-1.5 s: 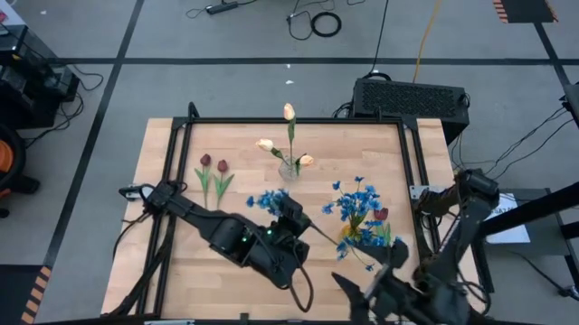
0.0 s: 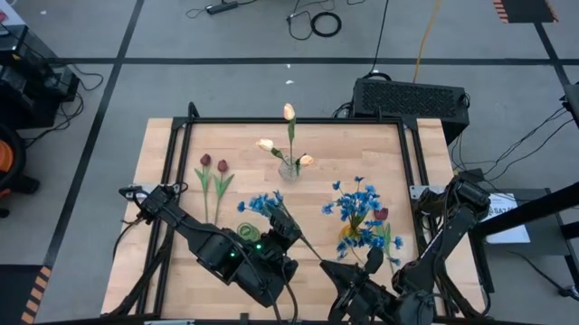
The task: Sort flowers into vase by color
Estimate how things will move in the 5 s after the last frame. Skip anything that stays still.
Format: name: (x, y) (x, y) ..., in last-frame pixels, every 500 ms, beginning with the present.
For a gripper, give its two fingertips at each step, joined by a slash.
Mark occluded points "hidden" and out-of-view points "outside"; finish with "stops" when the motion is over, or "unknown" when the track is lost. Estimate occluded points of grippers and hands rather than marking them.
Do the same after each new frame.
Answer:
blue flower bunch: (273, 214) (278, 207) (282, 200) (276, 187) (276, 185) (280, 191) (283, 197) (283, 201) (281, 205) (282, 200) (302, 188)
robot's left gripper: (300, 231)/(300, 232) (300, 228)/(299, 234) (277, 224)/(283, 246) (272, 256)/(284, 276) (343, 293)/(350, 317) (337, 246)/(337, 262) (339, 213)/(332, 240) (334, 206)/(326, 236) (332, 214)/(328, 226) (330, 223)/(329, 225) (348, 194)/(347, 197)
robot's right gripper: (321, 261)/(321, 261) (323, 259)/(323, 259) (327, 246)/(327, 246) (341, 229)/(341, 229) (353, 222)/(353, 222) (377, 235)/(377, 235) (381, 240)/(381, 240) (377, 240)/(377, 240) (374, 239)/(374, 239) (370, 240)/(373, 234) (385, 257)/(397, 218)

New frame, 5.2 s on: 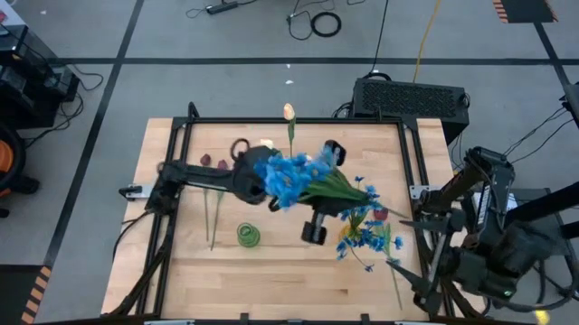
blue flower bunch: (312, 183) (312, 220) (309, 254) (301, 269) (308, 263) (318, 270) (326, 273) (330, 268) (333, 260) (348, 254) (389, 265)
robot's left gripper: (370, 199)/(370, 201) (323, 221)/(323, 223) (312, 257)/(311, 259) (310, 263)/(310, 265) (313, 248)/(312, 249) (315, 259)/(314, 261) (322, 252)/(321, 254) (325, 250)/(325, 252) (325, 250)/(323, 255) (316, 246)/(312, 267) (301, 249)/(301, 270)
robot's right gripper: (386, 260)/(398, 221) (365, 260)/(378, 229) (347, 230)/(361, 200) (351, 175)/(364, 149) (324, 245)/(325, 214) (317, 272)/(316, 238) (317, 276)/(314, 242) (314, 265)/(313, 248) (313, 256)/(313, 252) (319, 249)/(319, 248) (359, 255)/(359, 255)

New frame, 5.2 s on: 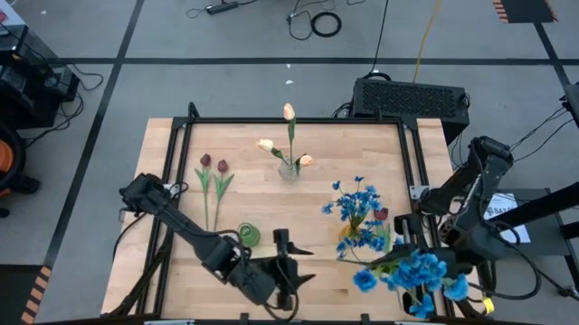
blue flower bunch: (410, 274) (417, 288) (415, 289) (413, 289) (411, 290) (411, 290) (410, 288) (405, 276) (416, 265) (435, 250) (446, 212)
blue flower bunch: (359, 220) (359, 220) (359, 220) (359, 220) (360, 221) (364, 222) (366, 225) (366, 225) (367, 228) (367, 232) (366, 238)
robot's left gripper: (314, 252)/(315, 273) (330, 234)/(335, 251) (341, 225)/(348, 247) (346, 219)/(353, 241) (352, 218)/(357, 240) (356, 220)/(359, 241) (357, 221)/(358, 233) (359, 224)/(360, 227) (359, 225)/(360, 227) (360, 227)/(360, 229) (359, 233)/(359, 235)
robot's right gripper: (372, 265)/(371, 264) (379, 277)/(379, 276) (378, 278)/(378, 277) (376, 275)/(376, 274) (376, 274)/(376, 273) (376, 274)/(376, 273) (376, 274)/(375, 273) (374, 266)/(374, 265) (394, 261)/(394, 261) (404, 249)/(404, 248) (411, 211)/(412, 210)

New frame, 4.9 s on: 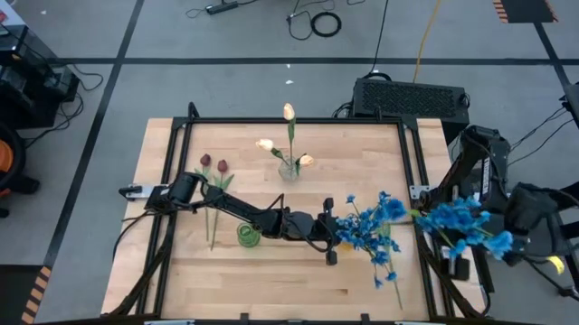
blue flower bunch: (448, 222) (441, 171) (424, 157) (408, 170) (401, 181) (397, 187) (395, 190) (391, 195) (387, 201) (383, 207) (380, 211)
blue flower bunch: (366, 236) (364, 245) (364, 249) (364, 251) stops
robot's left gripper: (360, 231)/(360, 233) (356, 241)/(356, 243) (357, 241)/(357, 243) (357, 243)/(357, 245) stops
robot's right gripper: (414, 221)/(414, 220) (412, 162)/(412, 161) (398, 164)/(398, 163) (385, 182)/(385, 182) (379, 193)/(379, 193) (376, 200)/(376, 200) (374, 205)/(374, 204) (370, 207)/(371, 207) (368, 209)/(368, 209) (365, 212)/(365, 212) (364, 214)/(365, 213)

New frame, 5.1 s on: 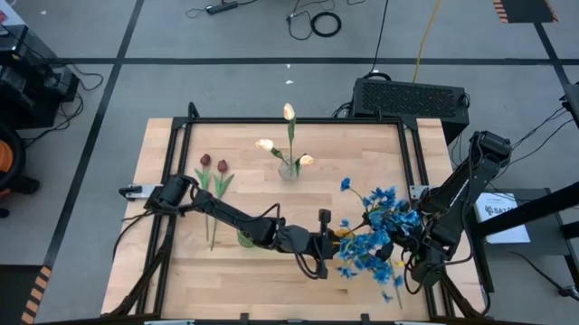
blue flower bunch: (380, 211) (379, 211) (373, 211) (370, 216) (373, 227) (373, 227) (372, 226) (371, 226) (370, 224) stops
blue flower bunch: (361, 252) (353, 247) (349, 237) (348, 236) (349, 236) (349, 236) (349, 235) (349, 235) (349, 232) stops
robot's left gripper: (353, 242)/(353, 244) (349, 236)/(349, 243) (347, 227)/(347, 240) (344, 228)/(343, 241) (343, 227)/(342, 239) (339, 226)/(338, 239) (329, 231)/(329, 243) (321, 239)/(322, 252) (334, 242)/(337, 254) (335, 237)/(338, 248) (336, 233)/(340, 244)
robot's right gripper: (364, 214)/(364, 214) (364, 215)/(364, 214) (361, 215)/(362, 214) (359, 223)/(363, 215) (362, 235)/(366, 219) (365, 241)/(368, 220) (373, 247)/(375, 227) (373, 236)/(374, 225) (371, 227)/(371, 226) (367, 227)/(367, 227) (364, 228)/(364, 228)

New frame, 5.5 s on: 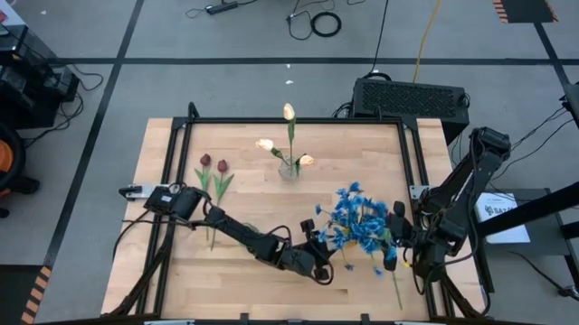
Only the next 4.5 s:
dark red tulip: (386, 242) (386, 242) (386, 242) (386, 242) (386, 242) (386, 242) (386, 242) (383, 241) (384, 231) (387, 218)
robot's left gripper: (335, 236)/(338, 247) (334, 241)/(337, 253) (330, 252)/(333, 265) (311, 261)/(311, 274) (285, 262)/(285, 277) (278, 262)/(279, 277) stops
robot's right gripper: (362, 236)/(365, 223) (367, 245)/(370, 221) (391, 245)/(393, 224) (403, 273)/(406, 253) (389, 275)/(401, 260) (386, 270)/(397, 260) (390, 266)/(397, 260) (391, 266)/(391, 266) (407, 250)/(407, 250) (401, 238)/(401, 238)

